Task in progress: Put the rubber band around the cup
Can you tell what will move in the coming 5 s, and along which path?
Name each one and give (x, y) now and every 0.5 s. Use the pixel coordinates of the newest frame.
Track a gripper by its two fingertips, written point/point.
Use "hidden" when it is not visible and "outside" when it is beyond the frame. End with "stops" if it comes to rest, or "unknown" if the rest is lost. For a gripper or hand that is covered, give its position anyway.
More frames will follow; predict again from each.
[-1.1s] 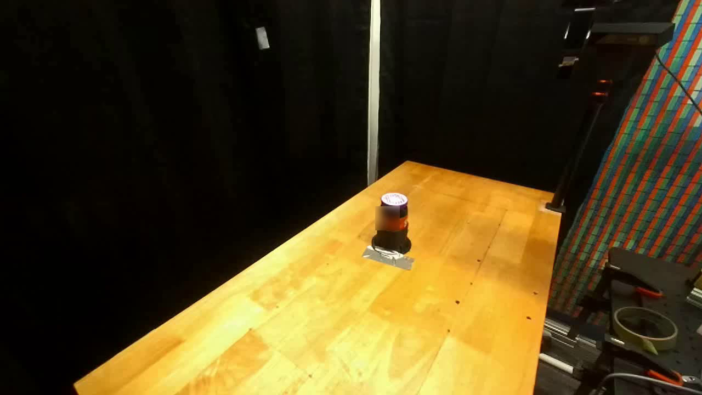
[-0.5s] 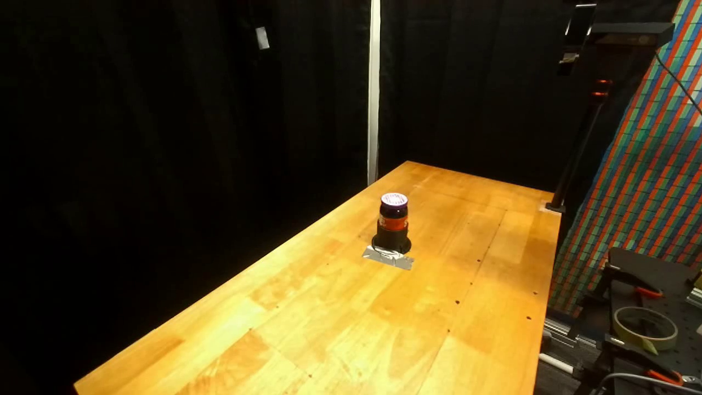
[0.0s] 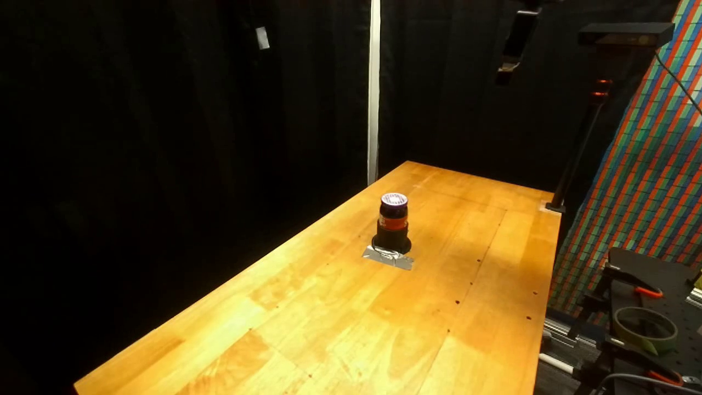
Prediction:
rubber band: (509, 69) (418, 111) (389, 154) (385, 176) (383, 190) (385, 199) (390, 203) (398, 210) (405, 217) (400, 222) (395, 222)
gripper: (509, 73)/(504, 84) (420, 112)/(402, 129) (397, 151)/(376, 167) (395, 175)/(374, 190) (393, 191)/(370, 204) (395, 199)/(371, 210) (399, 203)/(375, 214) (407, 201)/(382, 212) (422, 219)/(398, 232) (418, 224)/(404, 232) (416, 219)/(414, 220)

